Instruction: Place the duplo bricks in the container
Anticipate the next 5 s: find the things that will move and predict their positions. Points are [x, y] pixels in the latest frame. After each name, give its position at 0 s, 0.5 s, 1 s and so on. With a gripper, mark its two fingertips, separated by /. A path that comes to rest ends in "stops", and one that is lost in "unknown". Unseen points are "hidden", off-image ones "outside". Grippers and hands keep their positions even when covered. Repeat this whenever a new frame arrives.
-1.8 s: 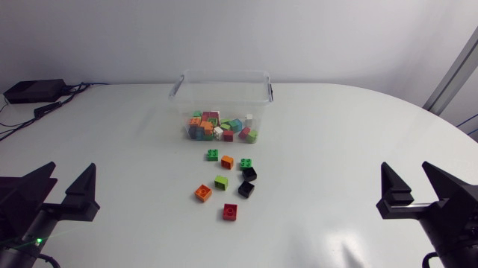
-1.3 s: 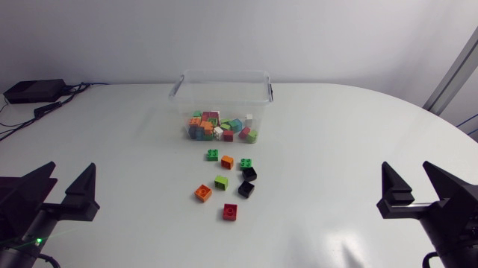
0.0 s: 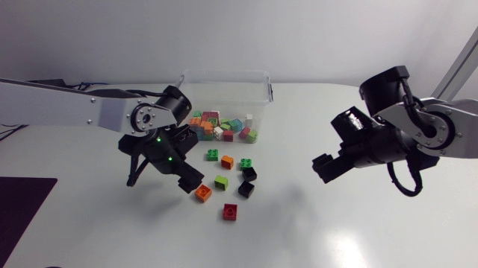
orange duplo brick: [203, 193] [202, 194] [196, 187] [174, 145] [190, 132] [216, 128] [236, 125] [237, 127] stops
red duplo brick: [230, 212] [230, 212] [230, 212] [230, 212] [236, 188] [242, 158] [247, 132] [242, 125] [237, 117] [234, 117] [233, 118]
robot's left gripper: [175, 175]/[195, 192] [193, 187]/[208, 199] [198, 192]/[206, 198] [170, 148]/[178, 152] [177, 92]/[185, 95] [198, 79]/[206, 81] [185, 85]/[207, 94] [198, 130]/[209, 154] [206, 163]/[204, 191] [218, 168]/[208, 195] [224, 178]/[214, 199]
robot's right gripper: [311, 173]/[338, 158] [286, 189]/[307, 165] [260, 223]/[271, 190] [233, 225]/[239, 193] [231, 229]/[235, 205] [238, 204]/[240, 194] [249, 123]/[254, 114] [242, 83]/[249, 78] [235, 83]/[247, 77] [237, 83]/[261, 70] [254, 135]/[276, 117]

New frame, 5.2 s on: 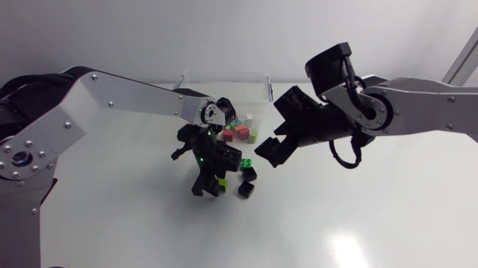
lime duplo brick: [220, 184] [215, 187] [198, 130] [182, 81] [188, 68] [208, 109] [213, 118] stops
black duplo brick: [246, 189] [246, 189] hidden hidden [250, 183] [260, 135] [253, 97] [240, 81] [243, 116] [251, 126] hidden
green duplo brick: hidden hidden [212, 155] [212, 155] [212, 155] [212, 155] [212, 155] [212, 155] [212, 155] [212, 155] [208, 139]
robot's left gripper: [222, 185]/[215, 199] [216, 190]/[214, 196] [201, 137]/[202, 144] [182, 81]/[186, 86] [192, 66]/[197, 69] [191, 74]/[207, 79] [173, 105]/[200, 109] [188, 132]/[215, 136] [198, 152]/[222, 155] [202, 155]/[221, 157] [206, 154]/[215, 155]
robot's right gripper: [254, 156]/[275, 136] [253, 202]/[271, 178] [243, 205]/[259, 183] [241, 204]/[254, 187] [247, 197]/[253, 190] [256, 149]/[263, 142] [246, 105]/[254, 100] [235, 88]/[243, 84] [234, 77]/[256, 68] [253, 93]/[282, 81] [253, 141]/[276, 122]

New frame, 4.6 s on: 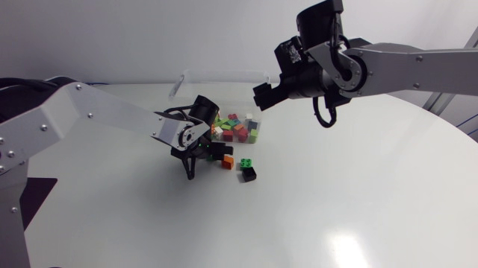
green duplo brick: [212, 155] [207, 135] [201, 114] [199, 79] [204, 72] [227, 124] [233, 127] hidden hidden hidden hidden
black duplo brick: [249, 174] [249, 174] [249, 174] [249, 174] [251, 166] [263, 116] [254, 85] [250, 89] [251, 108] [252, 124] [252, 124]
robot's left gripper: [203, 156]/[219, 157] [204, 149]/[212, 150] [195, 121]/[204, 125] [195, 81]/[203, 86] [200, 74]/[208, 78] [197, 87]/[220, 94] [193, 117]/[218, 130] [204, 151]/[226, 168] [211, 158]/[233, 170] [218, 159]/[236, 167] [217, 166]/[225, 170]
robot's right gripper: [257, 99]/[286, 86] [253, 146]/[275, 128] [240, 171]/[261, 158] [243, 178]/[257, 170] [247, 170]/[255, 166] [257, 121]/[266, 118] [249, 84]/[259, 82] [234, 82]/[251, 77] [244, 80]/[273, 72] [265, 108]/[294, 100] [258, 148]/[281, 131]

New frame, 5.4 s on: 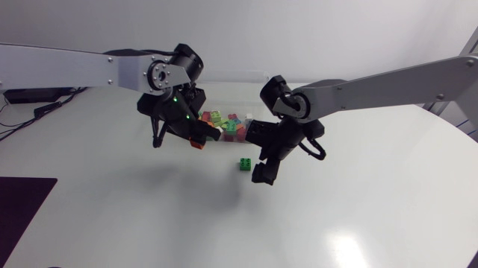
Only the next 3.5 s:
orange duplo brick: [197, 141] [186, 98] [185, 79] [189, 79] [195, 84] [207, 115] [211, 129] [211, 129]
green duplo brick: [245, 165] [245, 165] hidden [245, 165] [247, 159] [255, 130] [253, 94] [244, 63]
robot's left gripper: [194, 144]/[203, 147] [180, 95]/[190, 98] [183, 81]/[192, 84] [186, 78]/[195, 80] [190, 76]/[199, 78] [191, 73]/[205, 75] [173, 50]/[204, 55] [143, 59]/[179, 68]
robot's right gripper: [253, 185]/[262, 161] [246, 181]/[249, 158] [240, 175]/[242, 158] [247, 178]/[249, 161] [248, 176]/[250, 166] [258, 148]/[260, 139] [258, 93]/[264, 84] [243, 63]/[251, 57]

